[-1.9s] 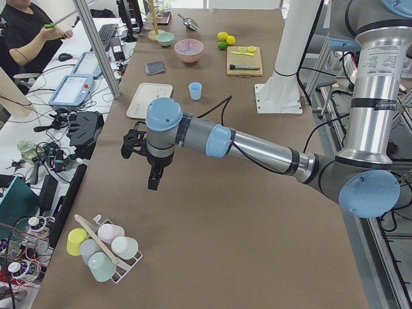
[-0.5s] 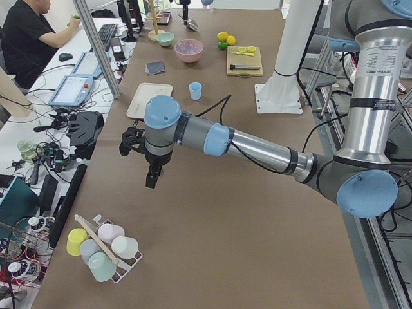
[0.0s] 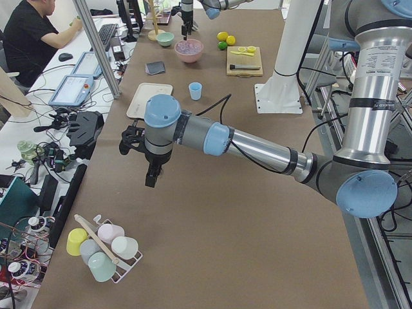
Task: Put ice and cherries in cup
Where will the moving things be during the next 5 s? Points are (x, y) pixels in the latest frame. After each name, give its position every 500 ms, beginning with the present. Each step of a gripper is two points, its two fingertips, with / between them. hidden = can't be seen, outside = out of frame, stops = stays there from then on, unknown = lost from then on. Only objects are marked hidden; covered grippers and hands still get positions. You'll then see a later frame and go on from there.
robot's right gripper: (185, 39)/(188, 34) (186, 48)/(190, 43) (189, 52)/(192, 48) (190, 53)/(192, 50) (191, 54)/(193, 51) (191, 54)/(193, 52) (188, 49)/(189, 48) (184, 49)/(185, 48) (192, 69)/(193, 68) (193, 80)/(195, 78) (192, 80)/(196, 75)

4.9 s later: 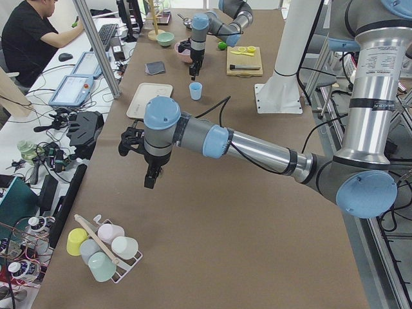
robot's left gripper: (151, 185)/(159, 163) (151, 184)/(159, 162) (150, 182)/(159, 160) (150, 181)/(158, 159) (148, 180)/(157, 158) (147, 179)/(156, 157) (147, 179)/(156, 157) (147, 179)/(156, 157) (147, 180)/(155, 158) (147, 182)/(155, 160) (143, 180)/(152, 158)
robot's right gripper: (193, 80)/(196, 76) (190, 67)/(194, 60) (188, 50)/(191, 42) (190, 51)/(192, 43) (191, 53)/(193, 46) (192, 53)/(193, 50) (190, 51)/(190, 48) (188, 52)/(189, 49) (192, 68)/(194, 66) (191, 78)/(193, 76) (192, 76)/(195, 71)

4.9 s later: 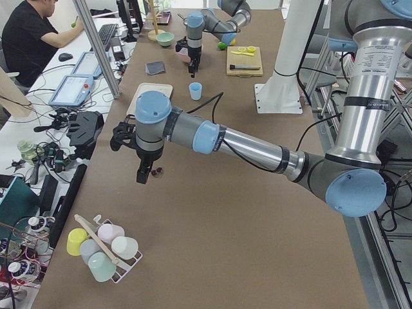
robot's left gripper: (144, 181)/(152, 159) (142, 178)/(151, 156) (144, 175)/(153, 154) (142, 172)/(152, 151) stops
robot's right gripper: (192, 78)/(195, 73) (190, 59)/(194, 51) (189, 46)/(191, 37) (190, 47)/(191, 37) (190, 50)/(191, 42) (191, 50)/(191, 43) stops

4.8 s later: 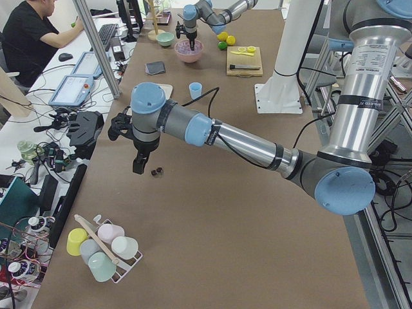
clear ice cube: (192, 50) (192, 50) (192, 50) (188, 44) (188, 59) (188, 74) hidden hidden hidden hidden hidden
robot's left gripper: (141, 171)/(150, 151) (141, 171)/(150, 151) (140, 170)/(150, 149) (140, 169)/(150, 149) (140, 169)/(150, 149) (140, 170)/(149, 149) (138, 174)/(148, 153) (135, 172)/(145, 152) (133, 165)/(143, 146) (145, 166)/(153, 150) (158, 182)/(163, 166)
robot's right gripper: (192, 50)/(192, 46) (192, 49)/(192, 46) (192, 48)/(191, 45) (188, 43)/(188, 41) (186, 59)/(187, 57) (186, 77)/(187, 75) (189, 81)/(190, 79) (192, 76)/(196, 69) (185, 44)/(187, 37) (185, 15)/(185, 10) outside

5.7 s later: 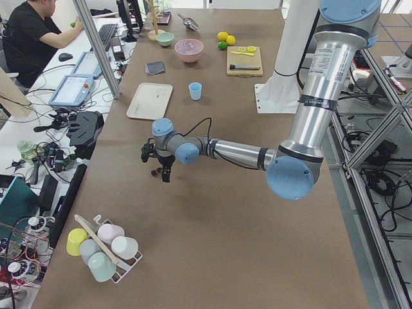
dark red cherries: (156, 172) (156, 172) (156, 171) (152, 163) (149, 155) (149, 138) (159, 105) (173, 85) (192, 82) hidden hidden
robot's left gripper: (167, 182)/(170, 167) (161, 176)/(164, 162) (152, 177)/(155, 165) (153, 177)/(155, 168) (149, 171)/(150, 167) (145, 140)/(145, 136) (156, 107)/(154, 103) (172, 84)/(169, 81) (191, 83)/(188, 80) (197, 85)/(193, 79) (196, 92)/(188, 81)
robot's right gripper: (210, 2)/outside outside outside outside outside outside outside stops

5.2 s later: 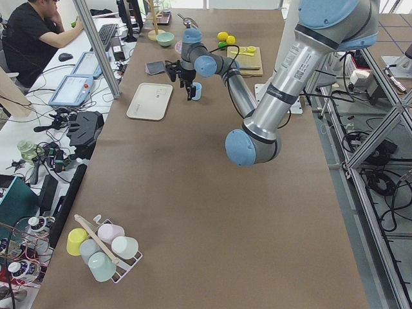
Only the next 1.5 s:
robot's left gripper: (188, 101)/(182, 89) (160, 151)/(159, 135) (161, 205)/(162, 182) (182, 221)/(182, 196)

